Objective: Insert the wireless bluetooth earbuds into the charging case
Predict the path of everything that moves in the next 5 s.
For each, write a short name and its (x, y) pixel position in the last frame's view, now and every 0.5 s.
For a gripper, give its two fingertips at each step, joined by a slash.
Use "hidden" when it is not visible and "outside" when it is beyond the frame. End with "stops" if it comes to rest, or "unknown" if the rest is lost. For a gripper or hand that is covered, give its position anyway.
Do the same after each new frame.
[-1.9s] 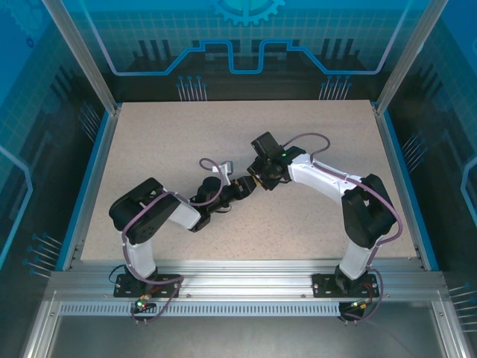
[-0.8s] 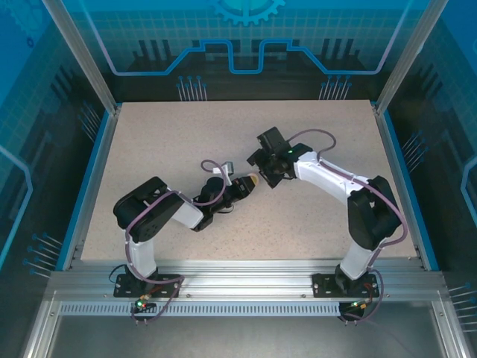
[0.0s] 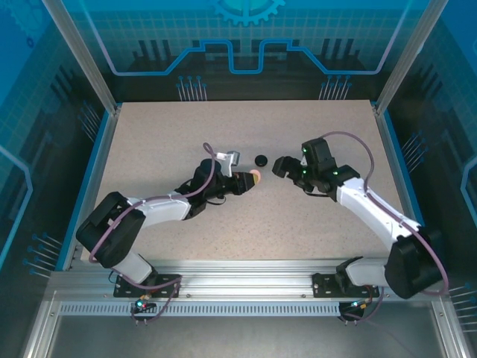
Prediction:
pink charging case: (255, 177) (254, 183) (253, 182) (253, 179) (253, 176) (253, 176) (255, 175) (255, 173) (253, 171) (252, 169) (252, 168)
robot's right gripper: (276, 168)/(294, 178) (263, 175)/(280, 176) (259, 177)/(276, 177) (258, 178)/(273, 179) (263, 181)/(278, 182) (265, 173)/(280, 177) (258, 162)/(269, 181) (249, 159)/(254, 174) (249, 161)/(254, 171) (250, 160)/(254, 171) (250, 156)/(257, 173)

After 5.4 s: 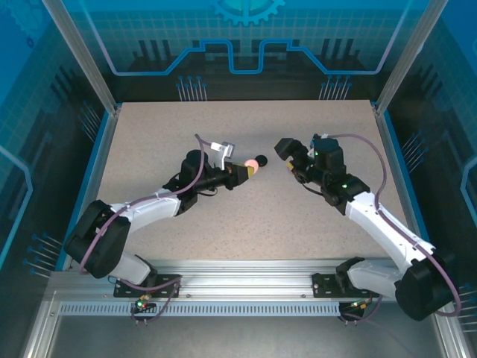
robot's left gripper: (249, 169)/(252, 170) (250, 176)/(252, 177) (251, 175)/(253, 176) (250, 174)/(251, 175) (250, 174)/(251, 175) (250, 174)/(252, 174) (250, 174)/(252, 175) (250, 173)/(252, 174) (245, 169)/(256, 175) (241, 162)/(253, 171) (245, 173)/(254, 178)
robot's right gripper: (277, 146)/(288, 161) (263, 169)/(276, 169) (257, 175)/(269, 175) (259, 178)/(270, 179) (264, 176)/(271, 176) (260, 176)/(265, 176) (256, 174)/(259, 174) (256, 172)/(256, 172) (261, 167)/(261, 167) (269, 161)/(269, 161) (266, 166)/(266, 166)

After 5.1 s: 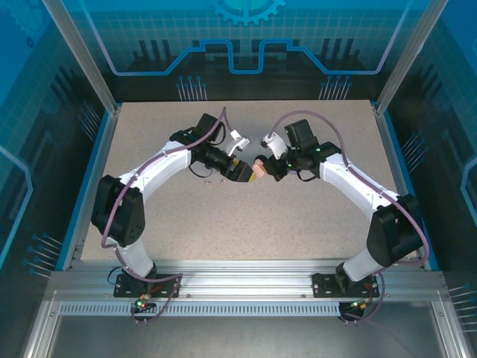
pink charging case: (258, 169) (256, 168) (255, 169) (254, 168) (254, 168) (254, 168) (246, 169) (214, 150) (191, 137) (181, 131) (176, 128)
robot's left gripper: (246, 173)/(254, 179) (248, 173)/(254, 176) (251, 169)/(256, 172) (250, 167)/(254, 170) (250, 171)/(254, 173) (252, 170)/(254, 171) (244, 172)/(246, 173) (215, 154)/(219, 156) (189, 139)/(193, 139) (178, 132)/(183, 131) (178, 132)/(182, 131)
robot's right gripper: (265, 167)/(265, 166) (261, 166)/(261, 166) (259, 167)/(259, 167) (259, 166)/(259, 166) (259, 166)/(259, 166) (260, 166)/(260, 165) (260, 161)/(269, 156) (250, 168)/(262, 167) (214, 178)/(225, 175) (201, 179)/(209, 175) (203, 182)/(210, 177)

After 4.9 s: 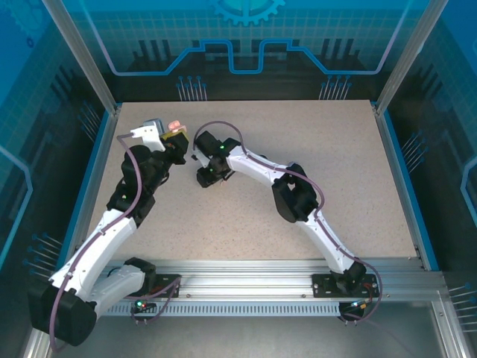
pink charging case: (177, 128) (176, 128) (175, 127) (175, 126) (176, 126) (182, 129) (202, 138) (235, 154) (241, 149) (255, 145) (257, 147)
robot's left gripper: (178, 132)/(182, 131) (177, 131)/(181, 131) (176, 131)/(180, 130) (176, 130)/(180, 129) (177, 130)/(181, 129) (181, 130)/(185, 130) (203, 141)/(207, 142) (235, 157)/(239, 160) (241, 152)/(245, 155) (255, 148)/(258, 152) (258, 149)/(262, 154)
robot's right gripper: (204, 183)/(211, 179) (204, 185)/(211, 180) (205, 185)/(211, 180) (205, 185)/(208, 182) (207, 185)/(209, 184) (210, 181)/(211, 180) (246, 173)/(247, 173) (276, 147)/(276, 147) (277, 130)/(278, 130) (266, 136)/(266, 135) (263, 139)/(264, 139)

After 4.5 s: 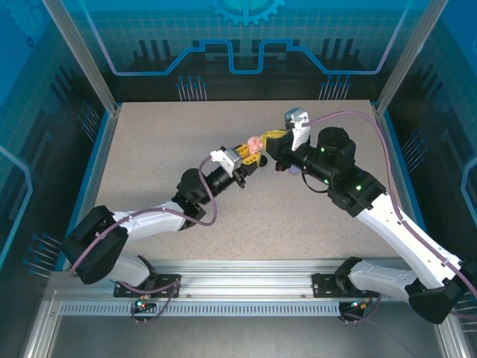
pink charging case: (255, 145) (257, 147) (256, 147) (257, 148) (258, 148) (258, 148) (258, 148) (253, 145) (244, 140) (236, 135) (208, 129)
pink earbud: (259, 139) (257, 145) (256, 144) (254, 147) (255, 147) (256, 148) hidden hidden hidden (234, 138) (208, 132)
robot's left gripper: (255, 148)/(259, 152) (258, 149)/(262, 154) (258, 149)/(262, 154) (259, 150)/(263, 155) (259, 151)/(263, 156) (259, 151)/(263, 156) (260, 150)/(263, 155) (260, 151)/(263, 155) (257, 147)/(261, 151) (234, 137)/(239, 141) (208, 132)/(214, 134)
robot's right gripper: (265, 136)/(266, 135) (263, 139)/(264, 139) (262, 139)/(263, 139) (260, 139)/(261, 139) (260, 140)/(261, 139) (263, 142)/(263, 142) (261, 145)/(261, 144) (256, 150)/(267, 142) (283, 129)/(300, 123) (278, 146)/(296, 148) (248, 162)/(267, 165)

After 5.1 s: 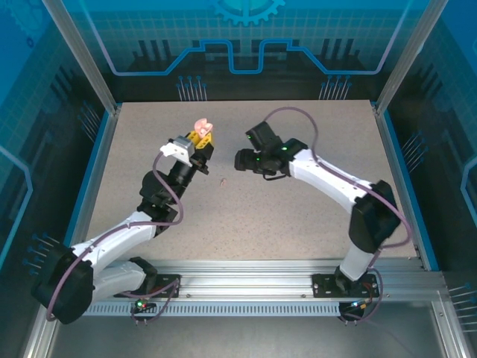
pink charging case: (203, 128) (188, 128) (183, 127) (181, 127) (183, 127) (186, 129) (190, 131) (192, 132) stops
pink earbud: (203, 131) (189, 131) (183, 130) (181, 130) (182, 130) (186, 132) (189, 134) (192, 134) stops
robot's left gripper: (204, 131)/(209, 133) (188, 130)/(193, 131) (183, 130)/(188, 132) (182, 130)/(187, 131) (183, 130)/(189, 132) (187, 132)/(192, 134) (191, 134)/(196, 136) (193, 135)/(198, 136) stops
robot's right gripper: (241, 163)/(259, 166) (222, 176)/(239, 178) (217, 178)/(229, 179) (220, 180)/(228, 181) (226, 183)/(230, 183) (248, 197)/(251, 196) (256, 209)/(258, 208) stops

